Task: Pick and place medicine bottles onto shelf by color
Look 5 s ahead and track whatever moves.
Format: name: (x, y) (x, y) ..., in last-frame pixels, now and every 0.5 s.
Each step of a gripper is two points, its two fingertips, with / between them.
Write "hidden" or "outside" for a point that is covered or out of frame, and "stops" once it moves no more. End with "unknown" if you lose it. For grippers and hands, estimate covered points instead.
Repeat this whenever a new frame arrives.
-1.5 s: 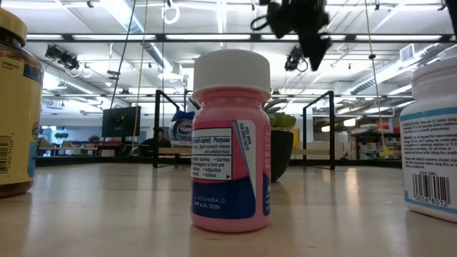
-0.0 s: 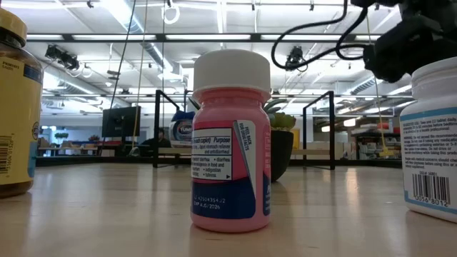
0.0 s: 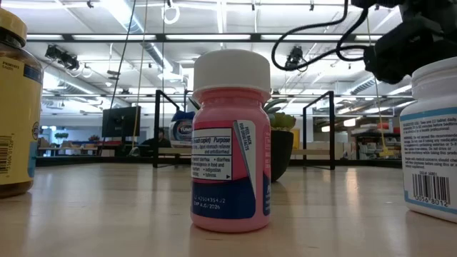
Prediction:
small white bottle: hidden hidden hidden (349, 109) (296, 110) (303, 118) (305, 126) stops
robot's right gripper: (450, 113)/outside (452, 117)/outside (438, 105)/(456, 112) (340, 78)/(350, 89) (303, 94)/(301, 99) (314, 106)/(312, 109) (306, 113)/(303, 115) (309, 118)/(305, 120) (310, 119)/(305, 120) (304, 120)/(302, 120) (302, 118)/(301, 119)

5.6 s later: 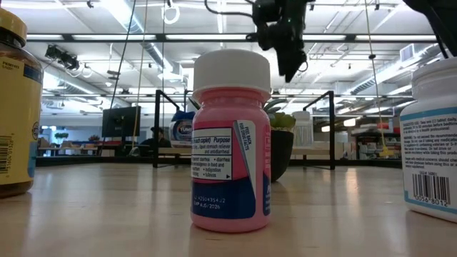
robot's right gripper: (282, 75)/(287, 82) (286, 36)/(293, 53) outside/(364, 28) outside outside outside outside outside outside outside (380, 57)/(375, 74)

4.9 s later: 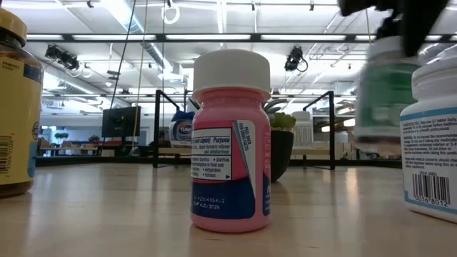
green bottle with white cap: (388, 92) (317, 83) (274, 78) hidden hidden hidden (271, 123) stops
robot's right gripper: (410, 58)/(399, 78) (299, 58)/(306, 69) (265, 63)/(272, 70) (250, 88)/(256, 92) (248, 99)/(254, 102) (258, 115)/(264, 117) (269, 116)/(276, 118) (267, 115)/(272, 117) (265, 115)/(271, 117) (266, 91)/(274, 96) (261, 38)/(269, 53)

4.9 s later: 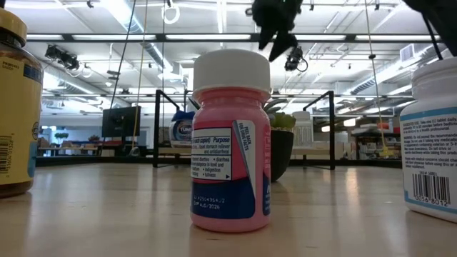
amber bottle with yellow label: (7, 104) (7, 104) (7, 104) (7, 104) (7, 104) (6, 104) (3, 103) (1, 103) (1, 103) (1, 103) (78, 80)
robot's left gripper: outside outside outside outside (23, 8)/outside (29, 48)/outside (4, 61)/outside (21, 42)/outside (29, 48)/outside (15, 47)/outside (60, 61)/(10, 34)
robot's right gripper: (260, 49)/(270, 62) outside/(279, 21) outside outside outside outside outside outside outside outside outside

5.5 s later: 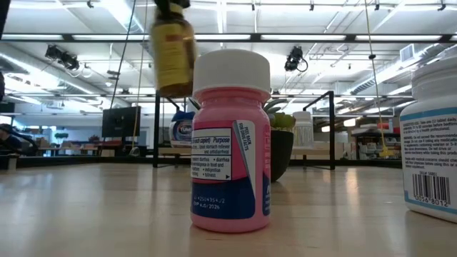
amber bottle with yellow label: (174, 51) (206, 63) hidden hidden hidden hidden hidden hidden hidden hidden hidden
robot's left gripper: (173, 31)/(164, 17) (201, 37)/(199, 30) (211, 79)/(212, 77) (219, 96)/(221, 95) (222, 101)/(223, 101) (223, 101)/(224, 100) (223, 102)/(225, 101) (225, 101)/(227, 100) (226, 107)/(228, 106) stops

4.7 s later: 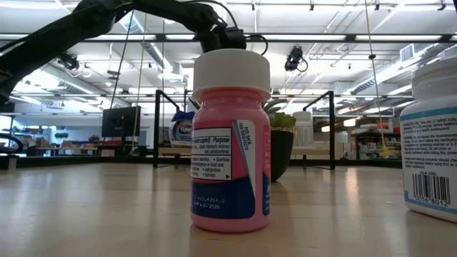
robot's left gripper: (228, 107)/(230, 107) (225, 102)/(228, 105) (220, 76)/(226, 76) (212, 17)/outside outside outside outside outside outside outside outside
robot's right gripper: outside outside outside outside outside outside/(408, 2) outside/(409, 78) outside/(376, 74) outside/(395, 90) outside/(406, 110) outside/(409, 107)

